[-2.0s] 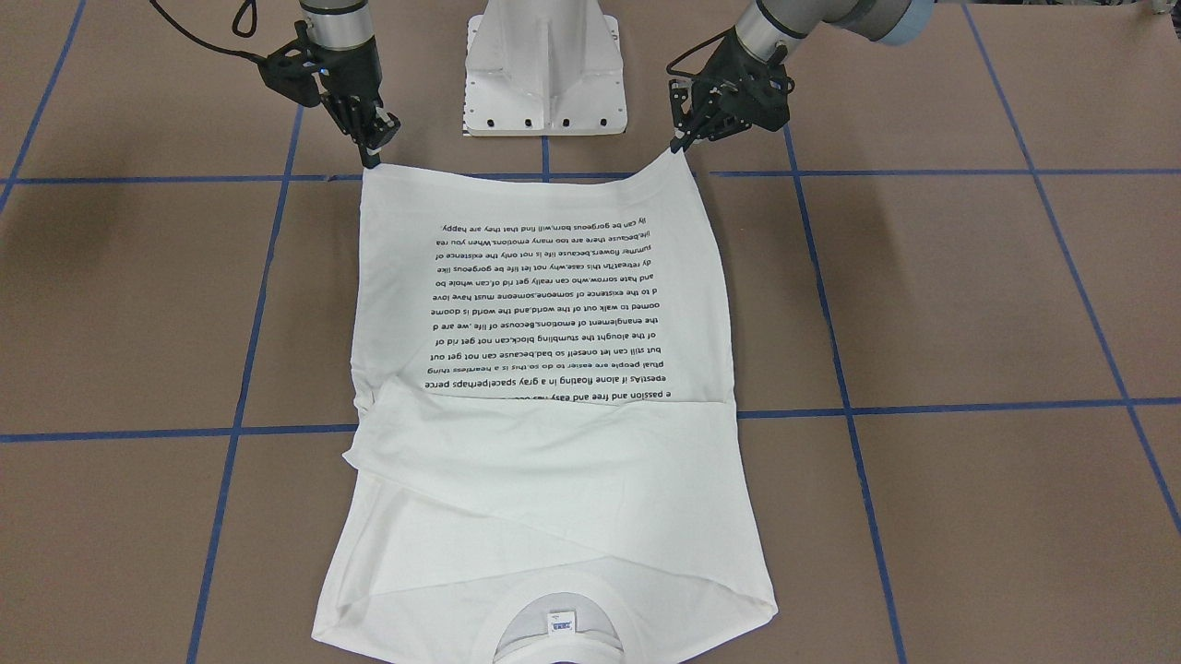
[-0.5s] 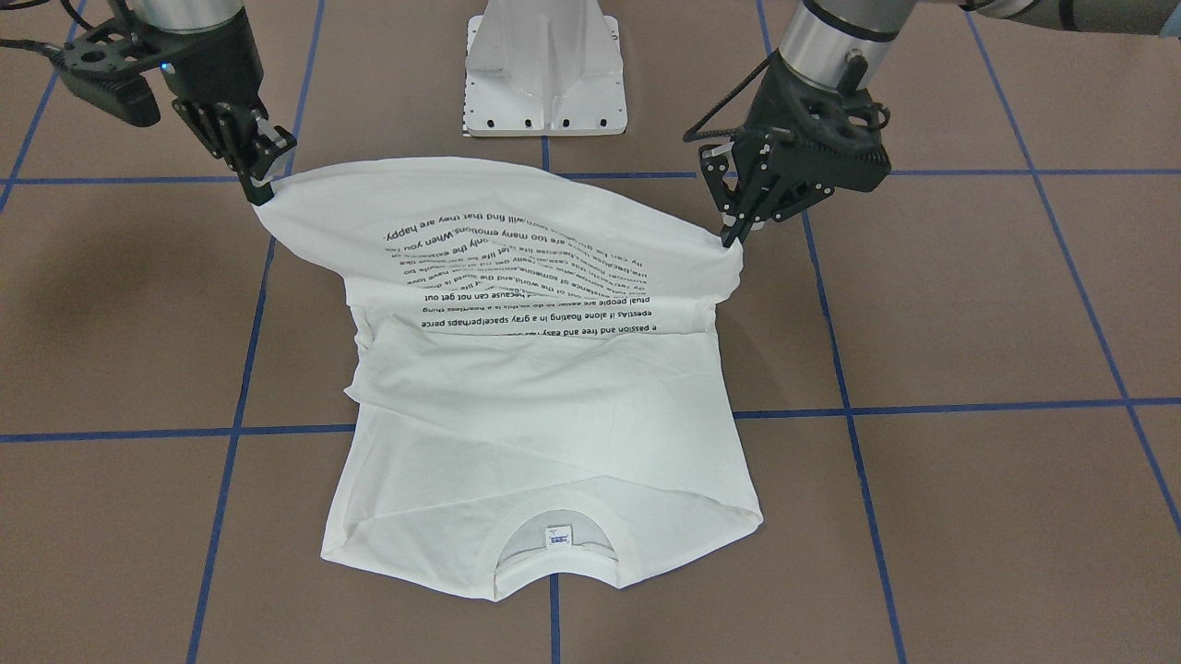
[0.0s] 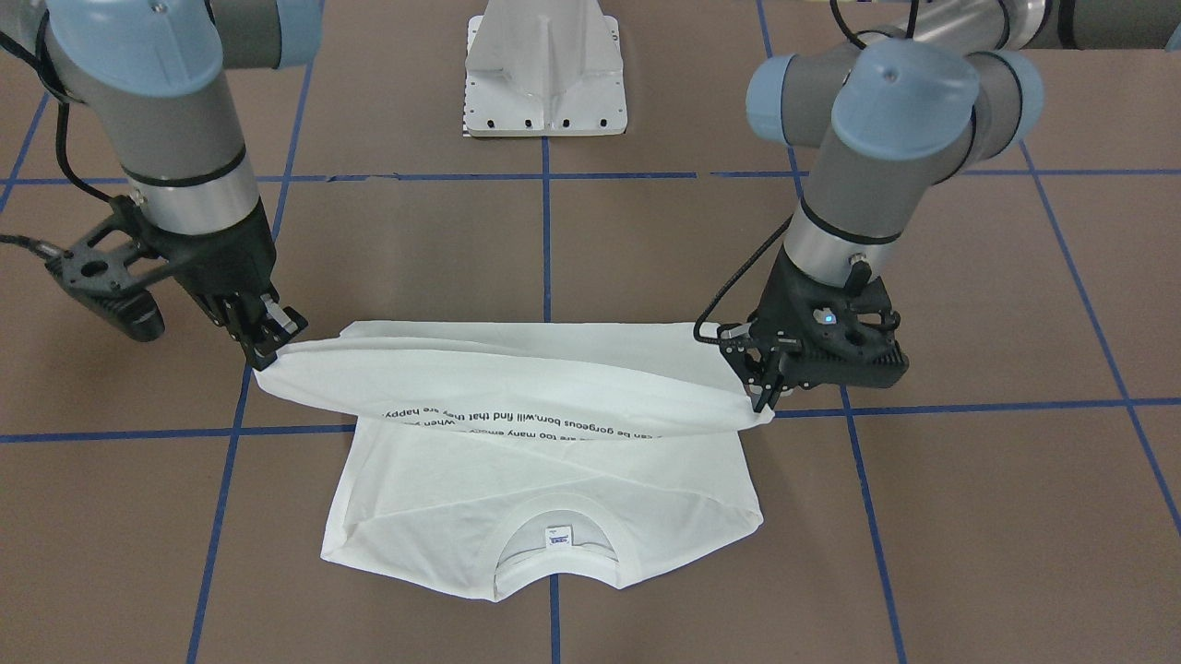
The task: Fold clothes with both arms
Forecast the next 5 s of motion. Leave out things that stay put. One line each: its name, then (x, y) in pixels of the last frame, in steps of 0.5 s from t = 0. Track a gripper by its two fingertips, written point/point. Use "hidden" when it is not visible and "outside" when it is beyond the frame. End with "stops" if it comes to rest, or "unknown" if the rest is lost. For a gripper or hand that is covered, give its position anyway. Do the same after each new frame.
white T-shirt: (539, 448) (544, 451) (545, 451) (546, 452) (546, 452) (546, 452) (546, 452) (571, 457) (627, 467) (682, 477) (703, 480)
robot's left gripper: (762, 408)/(760, 407) (777, 493)/(774, 493) (780, 506)/(776, 505) (804, 481)/(747, 468) (789, 400)/(724, 384) (746, 358)/(690, 350) (728, 355)/(691, 350) (716, 350)/(714, 350) (820, 388)/(819, 387) (893, 480)/(891, 480) (946, 537)/(915, 529)
robot's right gripper: (266, 360)/(265, 360) (303, 479)/(303, 479) (308, 513)/(307, 512) (322, 528)/(271, 507) (314, 527)/(233, 504) (312, 529)/(231, 508) (314, 529)/(234, 508) (316, 529)/(235, 508) (319, 527)/(239, 506) (357, 514)/(279, 497) (453, 474)/(384, 454)

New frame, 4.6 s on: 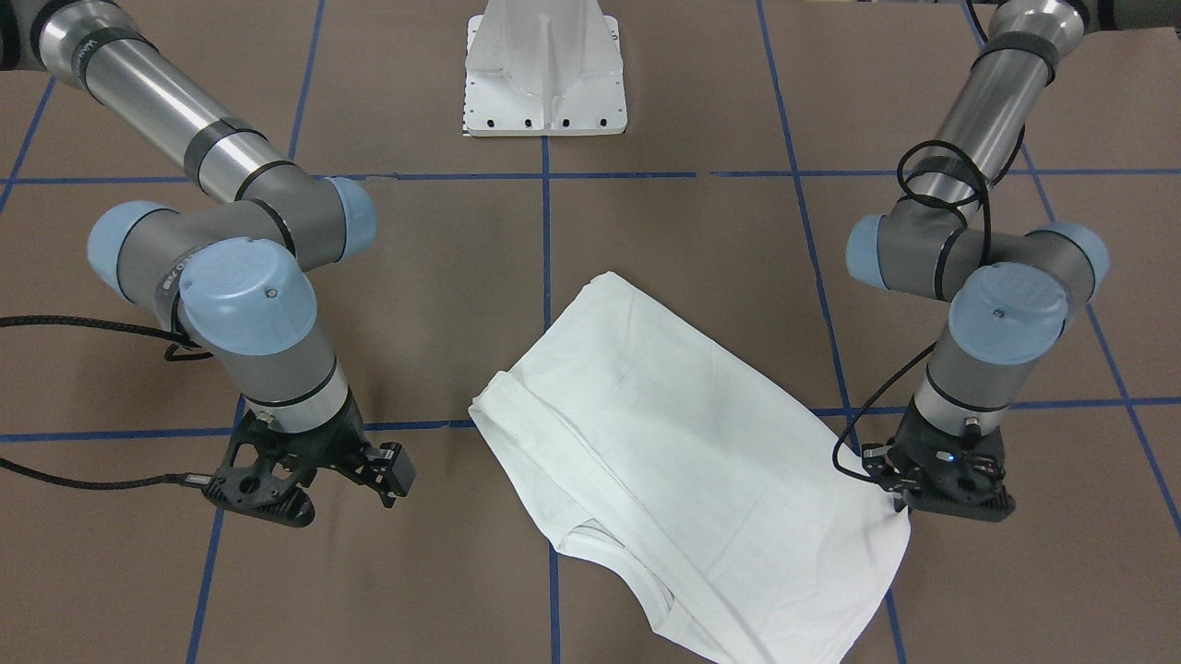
white T-shirt: (697, 480) (705, 480) (712, 480) (720, 480) (720, 480) (720, 480) (720, 480) (717, 481) (714, 483) (680, 467) (622, 436)
robot's left gripper: (903, 504)/(902, 504) (949, 533)/(905, 520) (966, 519)/(889, 495) stops
robot's right gripper: (383, 503)/(307, 485) (478, 464)/(410, 444) (534, 448)/(488, 434) (535, 454)/(497, 446) (529, 455)/(493, 451) (527, 450)/(492, 447) (527, 447)/(497, 445) (521, 447)/(501, 446) (512, 448)/(511, 448) (490, 447)/(489, 447) (446, 328)/(444, 328)

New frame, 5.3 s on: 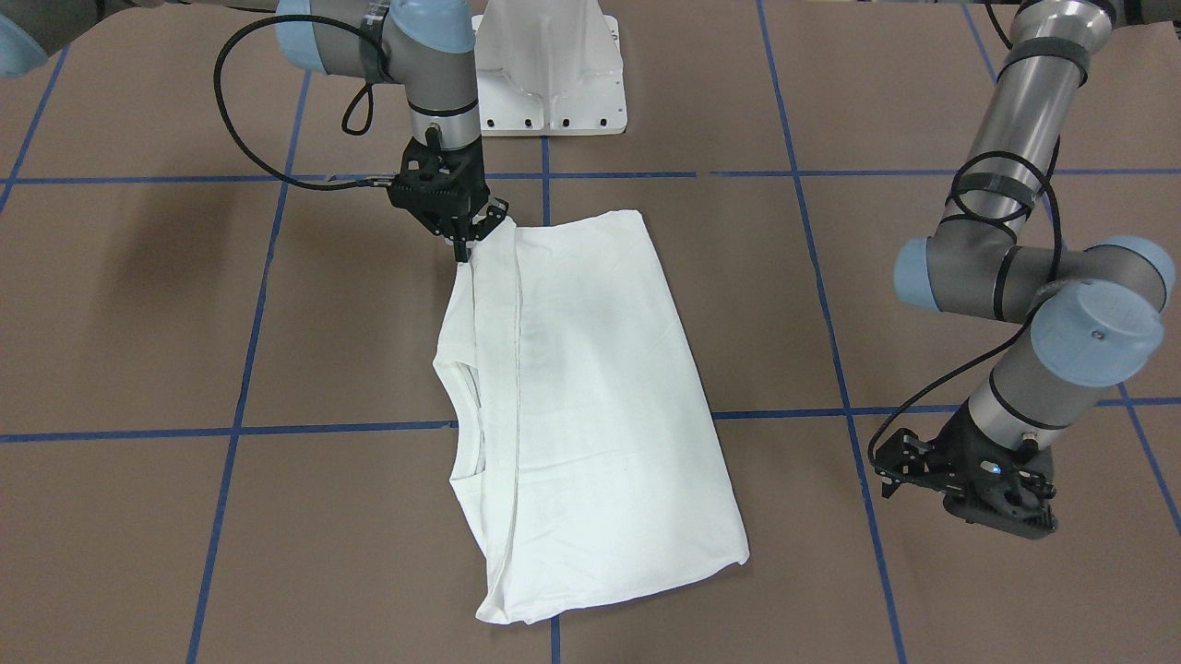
robot's right gripper: (463, 262)/(462, 262) (483, 237)/(464, 235) (523, 247)/(465, 249) (527, 245)/(468, 255) (519, 238)/(464, 249) (497, 240)/(478, 245) (485, 239)/(480, 241) (432, 224)/(425, 225) (433, 210)/(395, 214) (487, 271)/(424, 283) (542, 332)/(479, 346)

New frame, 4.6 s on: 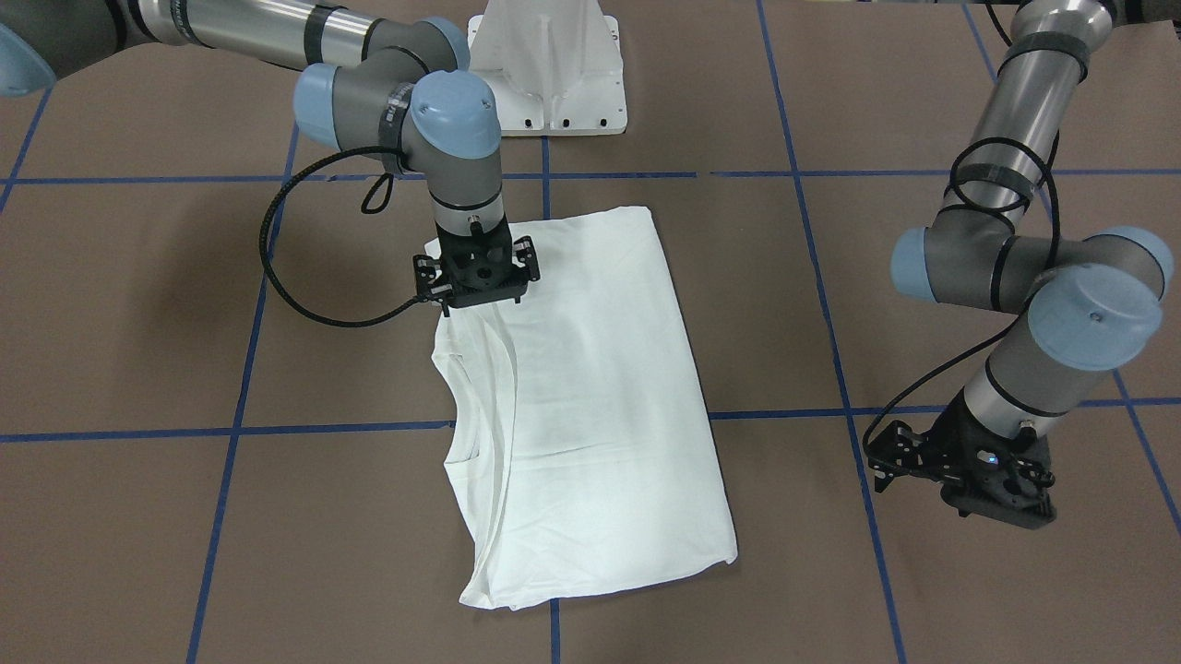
robot's left gripper: (959, 510)/(882, 487) (957, 509)/(880, 486) (957, 509)/(880, 486) (956, 508)/(880, 486) (957, 509)/(880, 486) (956, 508)/(879, 485) (955, 507)/(879, 484) (921, 477)/(848, 456) (805, 357)/(743, 342) (704, 273)/(651, 260) (668, 241)/(618, 230)
robot's right gripper: (509, 296)/(446, 309) (539, 340)/(484, 354) (526, 347)/(494, 358) (520, 346)/(496, 353) (485, 338)/(485, 338) (435, 329)/(435, 329) (449, 329)/(411, 337) (469, 303)/(401, 314) (461, 246)/(397, 249) (467, 231)/(411, 231) (469, 229)/(414, 229)

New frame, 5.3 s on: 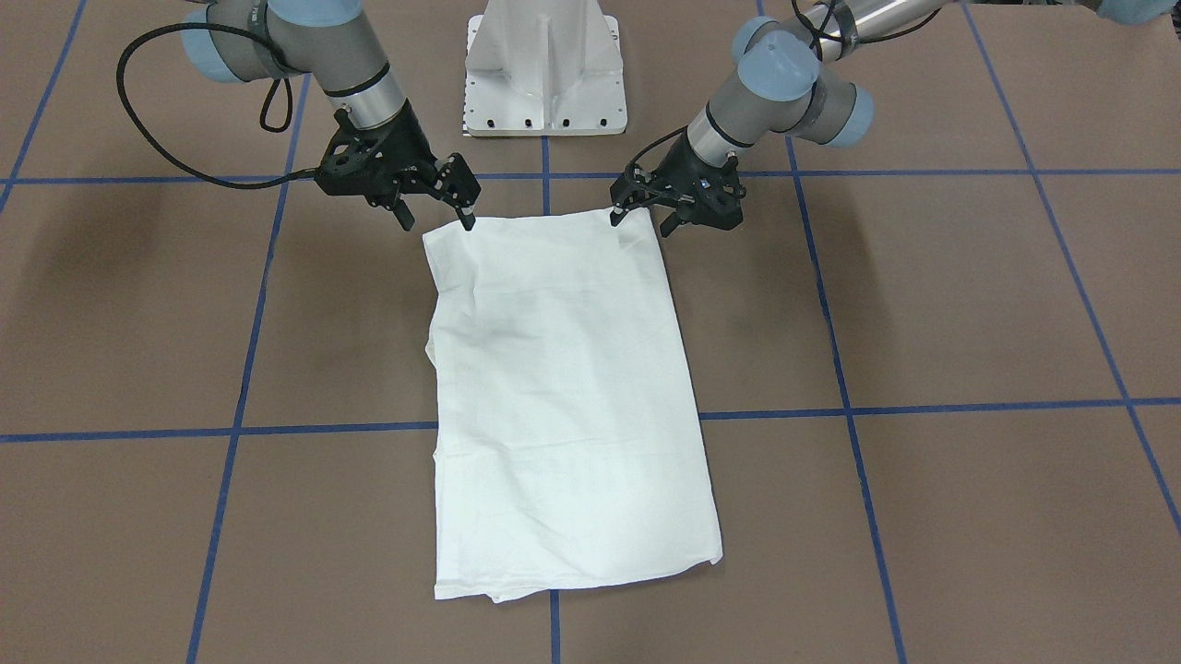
white T-shirt: (565, 408) (565, 408) (565, 408) (565, 408) (565, 408) (565, 408) (565, 408) (563, 397) (557, 338) (550, 280) (553, 287)
robot's left gripper: (663, 235)/(614, 224) (649, 234)/(617, 227) (633, 229)/(623, 227) (625, 223)/(624, 223) (624, 222)/(623, 222) (623, 220)/(623, 220) (624, 220)/(623, 220) (623, 219)/(623, 219) (619, 204)/(618, 204) (613, 109)/(612, 109) (628, 130)/(627, 130)
robot's right gripper: (469, 229)/(413, 229) (469, 229)/(413, 229) (466, 227)/(412, 224) (471, 221)/(428, 201) (480, 227)/(445, 200) (491, 243)/(456, 216) (490, 249)/(457, 223) (488, 247)/(472, 234) (474, 227)/(472, 225) (455, 138)/(452, 136) (463, 153)/(460, 151)

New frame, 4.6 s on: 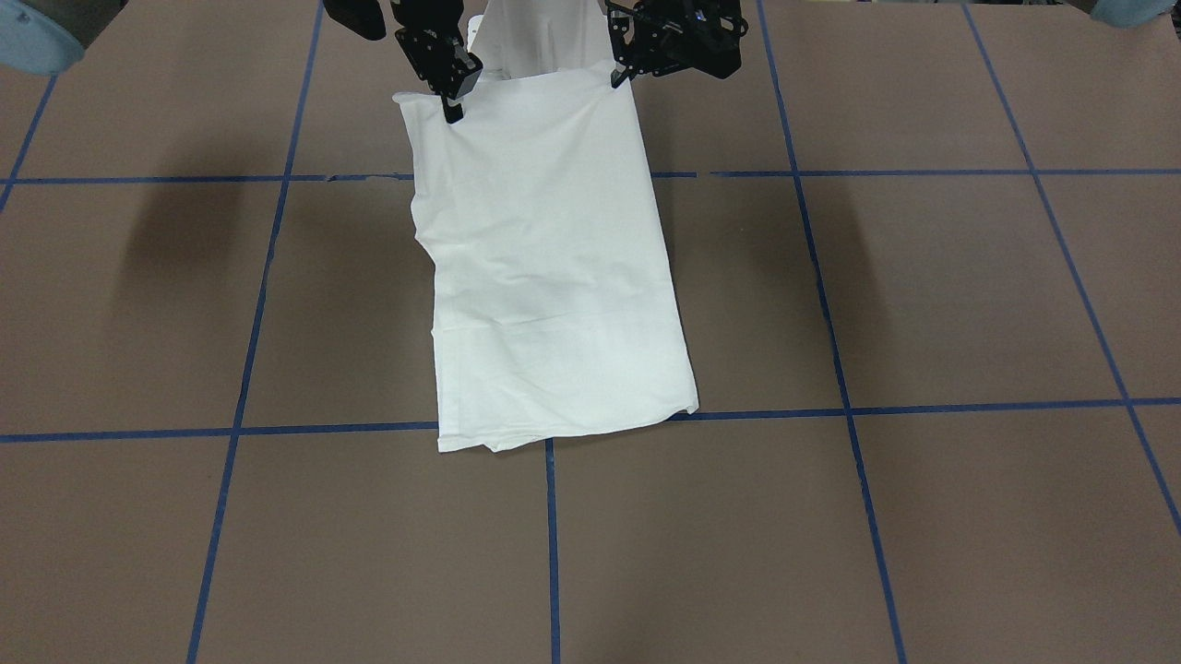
white T-shirt: (548, 264) (555, 296) (562, 327) (567, 351) stops
robot's left gripper: (616, 91)/(615, 91) (633, 162)/(633, 161) (653, 279)/(652, 279) (669, 326)/(668, 326) (684, 364)/(668, 361) (722, 372)/(656, 361) (706, 359)/(642, 343) (676, 346)/(615, 332) (694, 412)/(628, 407) (790, 503)/(713, 499) (870, 528)/(789, 512)
robot's right gripper: (454, 124)/(451, 122) (470, 177)/(466, 175) (486, 270)/(482, 268) (492, 316)/(488, 314) (501, 358)/(480, 348) (511, 389)/(448, 362) (510, 378)/(442, 358) (494, 379)/(422, 366) (492, 379)/(421, 367) (498, 373)/(429, 357) (512, 374)/(457, 348)

